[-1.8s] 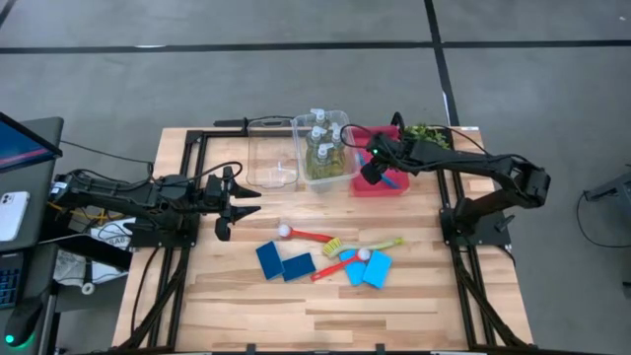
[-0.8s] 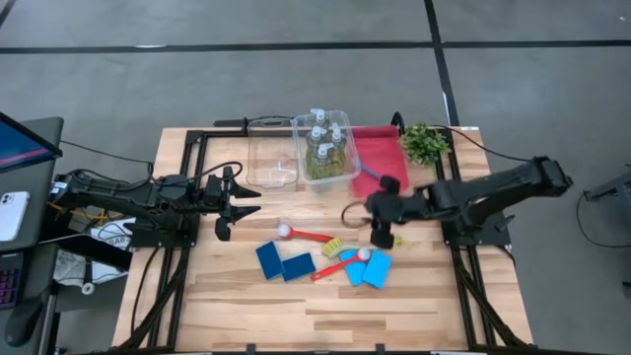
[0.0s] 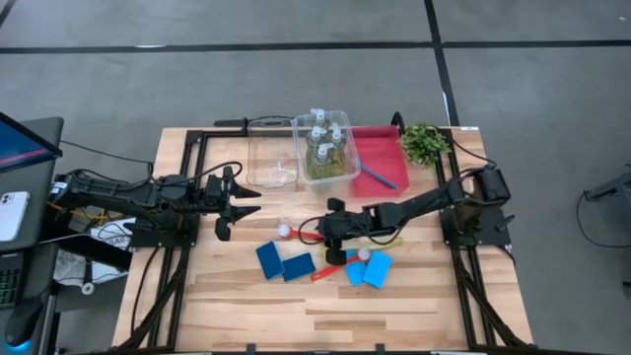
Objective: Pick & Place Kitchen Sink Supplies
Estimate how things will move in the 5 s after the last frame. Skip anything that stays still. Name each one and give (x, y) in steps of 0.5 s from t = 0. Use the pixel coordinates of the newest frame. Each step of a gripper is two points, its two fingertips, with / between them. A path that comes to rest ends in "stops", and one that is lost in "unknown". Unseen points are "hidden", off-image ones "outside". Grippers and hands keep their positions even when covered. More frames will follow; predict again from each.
red dish brush: (303, 235) (303, 235) (303, 232) (302, 233) (296, 235) (314, 211) (367, 165) (392, 141) (389, 152) stops
right gripper: (321, 227)/(321, 240) (312, 229)/(314, 242) (315, 229)/(315, 240) (314, 232)/(314, 236) (308, 232)/(308, 236) (327, 210)/(326, 214) (377, 171)/(374, 174) (399, 150)/(395, 152) (395, 160)/(391, 162) (394, 163)/(388, 166) (389, 170)/(380, 177)

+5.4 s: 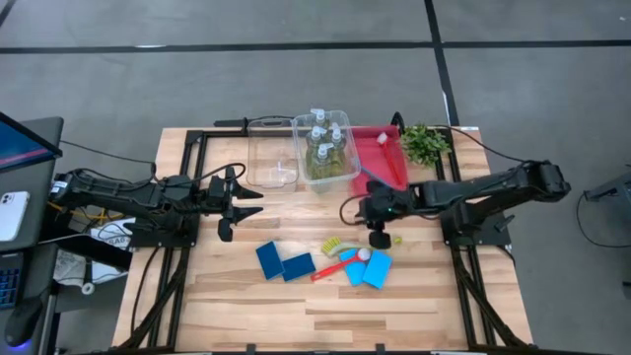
yellow-green dish brush: (360, 246) (360, 246) (356, 248) (355, 247) (350, 242) (361, 209) (371, 177) (379, 148) stops
right gripper: (371, 202)/(371, 214) (363, 229)/(366, 242) (361, 243)/(365, 254) (364, 244)/(366, 248) (359, 238)/(361, 242) (371, 210)/(370, 214) (381, 182)/(378, 185) (383, 154)/(380, 157) (385, 147)/(381, 150) (385, 148)/(380, 152) (386, 148)/(378, 155)

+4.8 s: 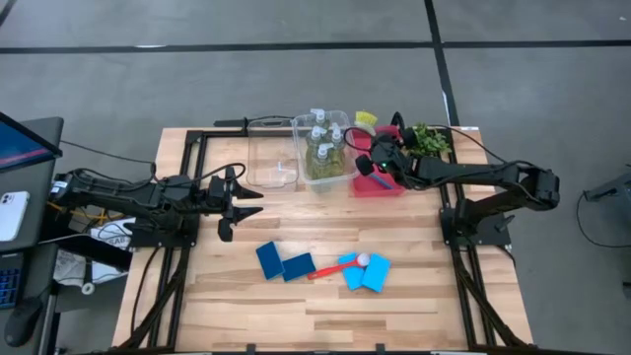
red dish brush: (340, 266) (340, 266) (340, 266) (340, 266) (340, 266) (340, 265) (340, 264) (339, 262) (339, 259) (341, 255) (345, 253)
right gripper: (386, 147)/(379, 153) (385, 151)/(376, 157) (383, 155)/(374, 162) (376, 172)/(369, 182) (358, 212)/(358, 224) (345, 240)/(350, 252) (344, 247)/(348, 258) (342, 253)/(347, 264) (344, 254)/(346, 259) (347, 250)/(349, 254) (351, 247)/(354, 252)

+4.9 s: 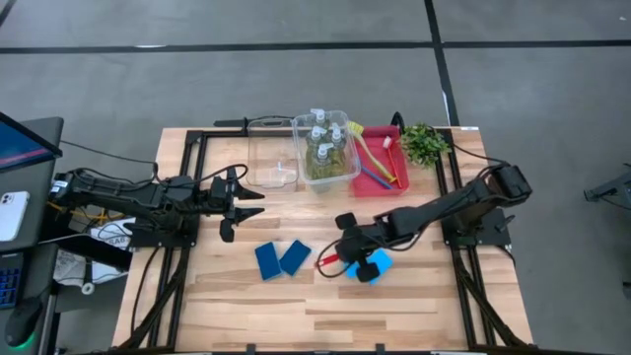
red dish brush: (346, 253) (340, 253) (336, 252) (337, 251) (338, 248) (340, 244) (347, 221) (362, 175) (374, 140) (376, 150) (377, 160)
right gripper: (352, 248)/(355, 252) (349, 243)/(352, 252) (346, 242)/(349, 254) (347, 243)/(349, 252) (347, 243)/(349, 247) (351, 240)/(352, 244) (359, 220)/(359, 223) (371, 179)/(369, 182) (382, 148)/(377, 151) (384, 156)/(376, 160) (385, 165)/(375, 170)

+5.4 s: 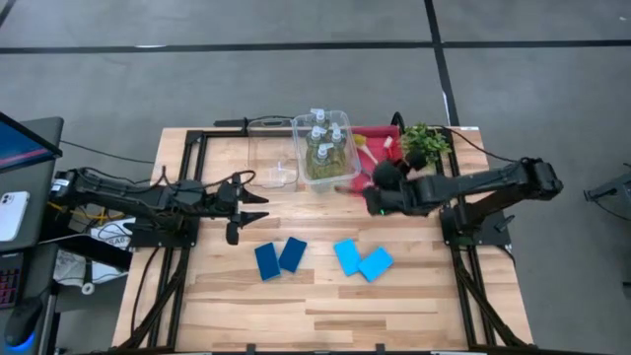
left gripper: (269, 201)/(269, 213) (280, 218)/(280, 230) (276, 230)/(275, 241) (268, 240)/(265, 250) (271, 239)/(268, 250) (271, 239)/(269, 249) (271, 239)/(269, 249) (268, 236)/(267, 248) (266, 237)/(265, 248) (267, 241)/(264, 251) (272, 248)/(270, 256)
right gripper: (386, 172)/(375, 177) (377, 192)/(370, 201) (375, 200)/(368, 210) (374, 204)/(368, 214) (351, 237)/(351, 248) (325, 248)/(329, 259) (311, 238)/(316, 248) stops

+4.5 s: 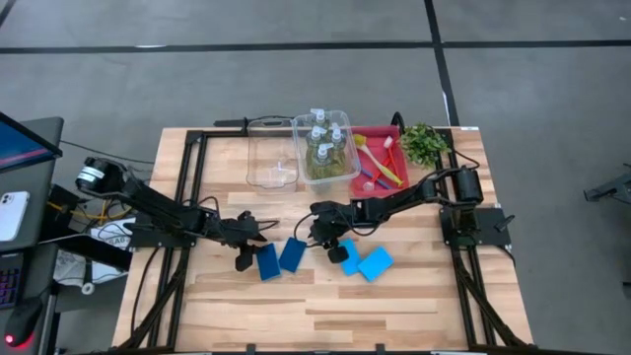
dark blue sponge: (268, 261) (270, 267) (270, 268) (278, 261) (280, 241) (272, 204) (264, 166) (266, 151) (271, 156) (266, 167) (278, 158)
left gripper: (267, 241)/(264, 251) (272, 248)/(270, 256) (272, 252)/(271, 255) (276, 244)/(275, 247) (273, 227)/(273, 230) (262, 194)/(262, 197) (250, 162)/(251, 165) (250, 148)/(251, 151) (255, 152)/(256, 155) stops
right gripper: (309, 236)/(314, 246) (309, 236)/(314, 246) (309, 236)/(314, 246) (309, 236)/(314, 246) (307, 235)/(313, 245) (304, 232)/(309, 243) (301, 230)/(304, 241) (298, 211)/(298, 223) (297, 230)/(298, 243) stops

